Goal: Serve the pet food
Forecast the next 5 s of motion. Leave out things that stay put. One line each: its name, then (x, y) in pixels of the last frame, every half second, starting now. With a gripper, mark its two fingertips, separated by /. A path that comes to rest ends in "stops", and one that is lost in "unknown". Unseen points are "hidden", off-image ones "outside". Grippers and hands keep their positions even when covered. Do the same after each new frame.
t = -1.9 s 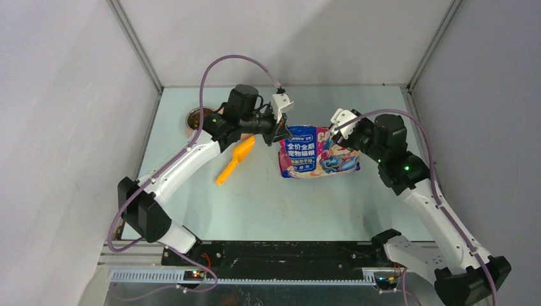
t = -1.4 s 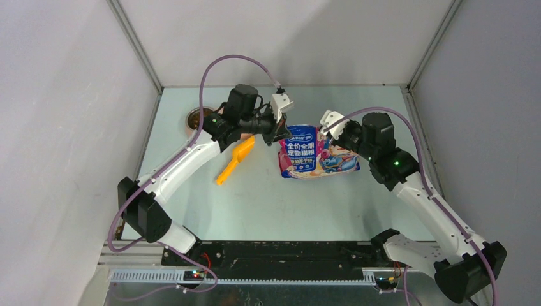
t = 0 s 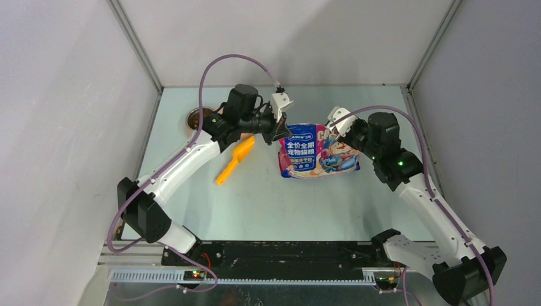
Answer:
robot's right gripper: (345, 124)/(345, 124) (349, 126)/(355, 119) (358, 123)/(359, 122) (359, 124)/(363, 120) (370, 123)/(375, 118) (373, 123)/(373, 123) (359, 131)/(371, 116) (359, 124)/(364, 115) (359, 126)/(359, 126) (357, 126)/(358, 122) (349, 130)/(353, 120)

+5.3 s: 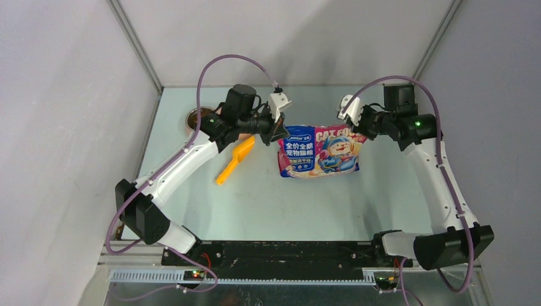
robot's left gripper: (290, 134)/(290, 134) (290, 135)/(290, 135) (290, 135)/(290, 135) (290, 135)/(290, 135) (290, 135)/(290, 135) (290, 135)/(290, 135) (288, 137)/(288, 137) (285, 139)/(285, 139) (285, 138)/(285, 138) (284, 143)/(284, 143) (283, 146)/(283, 146)
robot's right gripper: (351, 126)/(351, 125) (351, 129)/(352, 125) (352, 133)/(354, 127) (352, 127)/(352, 127) (346, 134)/(349, 124) (344, 129)/(344, 128) (343, 131)/(343, 129) (330, 133)/(332, 125) (327, 131)/(327, 131) (325, 137)/(325, 137) (312, 145)/(315, 133)

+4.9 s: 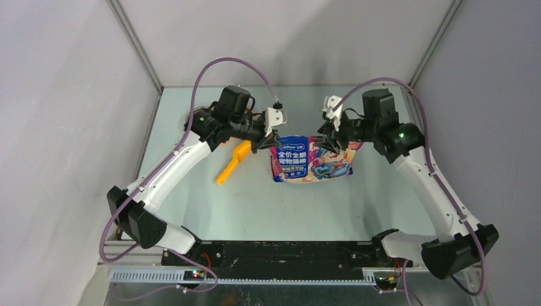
robot's left gripper: (283, 146)/(283, 146) (286, 138)/(286, 153) (294, 133)/(296, 148) (300, 144)/(300, 144) (298, 144)/(298, 144) (298, 143)/(298, 143) (292, 133)/(293, 152) (284, 143)/(284, 150) (282, 150)/(282, 150) stops
robot's right gripper: (314, 143)/(317, 132) (310, 138)/(312, 133) (311, 139)/(311, 139) (313, 142)/(313, 142) (301, 147)/(301, 135) (299, 143)/(299, 143) (298, 141)/(298, 141) (299, 141)/(299, 141) (299, 142)/(299, 142) (293, 149)/(293, 139) (290, 146)/(290, 146)

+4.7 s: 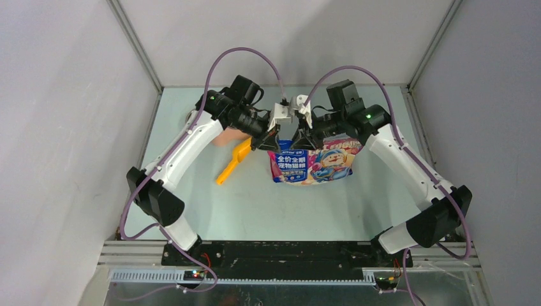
robot's left gripper: (281, 152)/(281, 152) (280, 148)/(280, 159) (284, 145)/(284, 158) (283, 135)/(288, 154) (287, 125)/(292, 147) (288, 129)/(291, 151) (289, 139)/(291, 150) (288, 146)/(288, 146) (288, 148)/(288, 148) (297, 141)/(297, 155) (295, 141)/(296, 151)
robot's right gripper: (290, 147)/(290, 145) (290, 143)/(290, 143) (291, 141)/(291, 141) (290, 141)/(290, 141) (292, 143)/(292, 143) (293, 143)/(293, 143) (294, 146)/(294, 143) (310, 150)/(311, 137) (311, 145)/(311, 145) stops

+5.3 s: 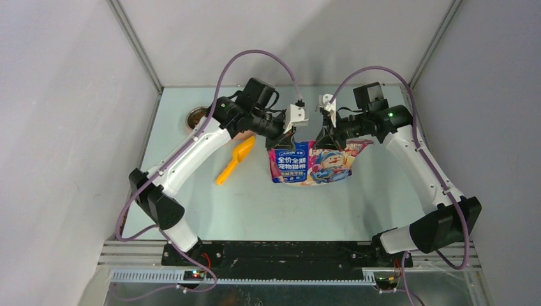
robot's right gripper: (311, 147)/(311, 147) (312, 149)/(312, 149) (313, 148)/(313, 148) (310, 155)/(309, 148) (306, 148)/(306, 148) (311, 153)/(310, 148) (314, 151)/(314, 148) (321, 149)/(321, 149) (331, 148)/(331, 147) (338, 148)/(339, 144) (343, 147)/(343, 146)

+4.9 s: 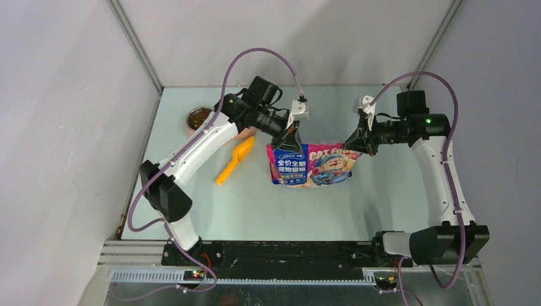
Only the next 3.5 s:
robot's left gripper: (303, 152)/(303, 152) (301, 152)/(301, 152) (300, 151)/(300, 151) (300, 151)/(300, 151) (295, 151)/(295, 151) (285, 152)/(285, 154) (273, 134)/(273, 160) (224, 122)/(237, 145)
robot's right gripper: (343, 146)/(343, 146) (350, 145)/(350, 145) (359, 146)/(360, 141) (359, 145)/(359, 144) (359, 144)/(359, 144) (364, 159)/(366, 151) (351, 146)/(352, 143) (348, 152)/(359, 126)

